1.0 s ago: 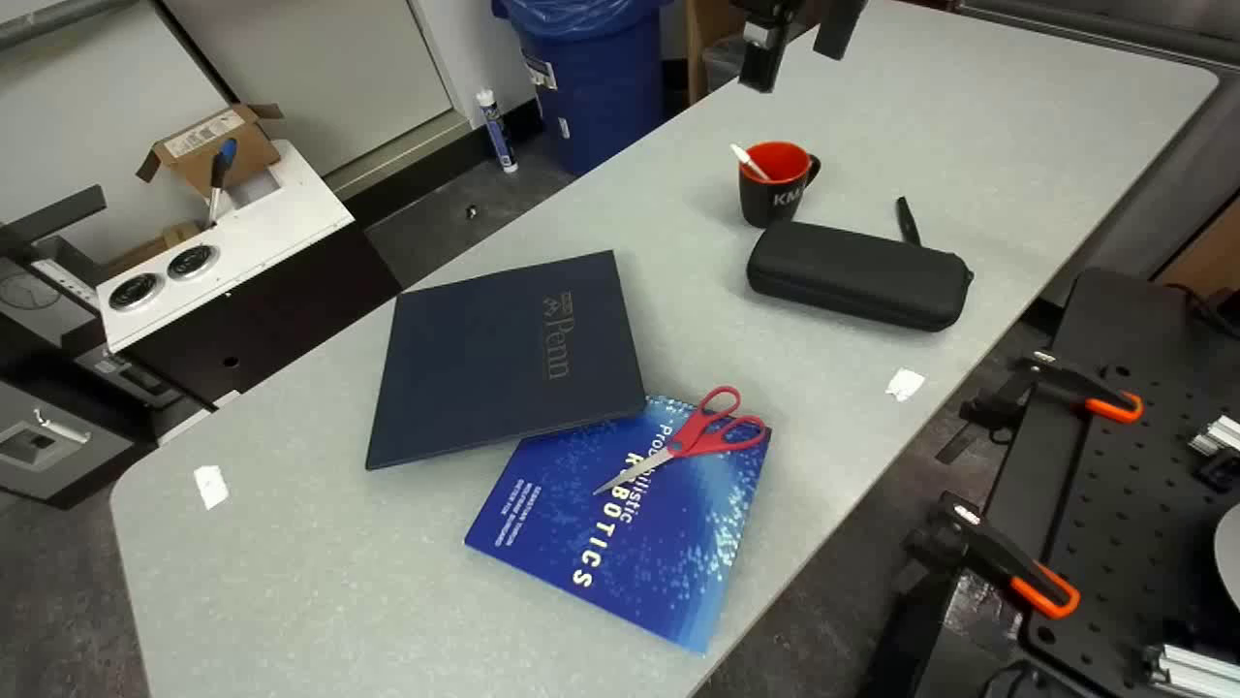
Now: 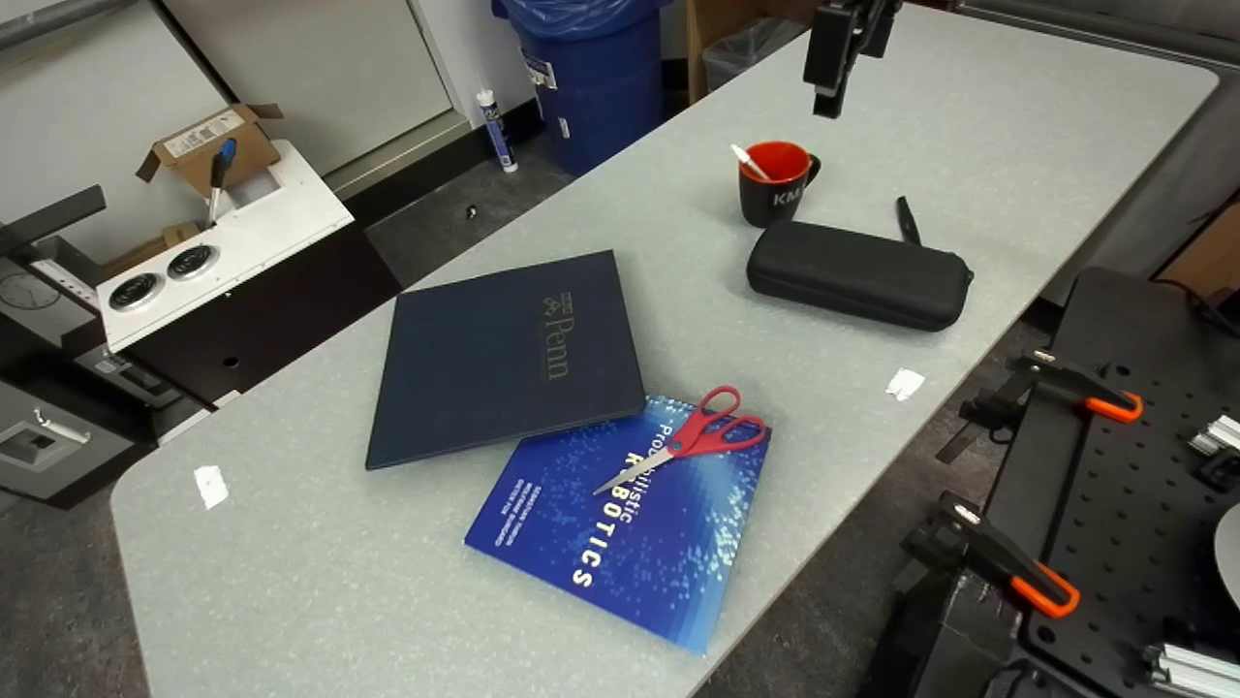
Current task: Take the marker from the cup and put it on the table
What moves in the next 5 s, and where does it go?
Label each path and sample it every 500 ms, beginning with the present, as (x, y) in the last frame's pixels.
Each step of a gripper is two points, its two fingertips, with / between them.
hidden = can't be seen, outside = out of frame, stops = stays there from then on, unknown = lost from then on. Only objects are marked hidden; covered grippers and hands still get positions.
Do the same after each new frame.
white marker: (759, 173) (759, 173) (759, 173) (759, 173) (759, 173) (759, 173) (762, 173) (763, 173) (735, 183) (707, 192) (690, 198)
robot gripper: (827, 112)/(874, 54) (816, 103)/(862, 46) (758, 112)/(806, 62) (730, 142)/(777, 95) (727, 149)/(773, 103) (721, 177)/(762, 130) (729, 166)/(754, 138) (734, 154)/(744, 144) (707, 162)/(717, 152) (679, 170)/(689, 160) (663, 174)/(672, 165)

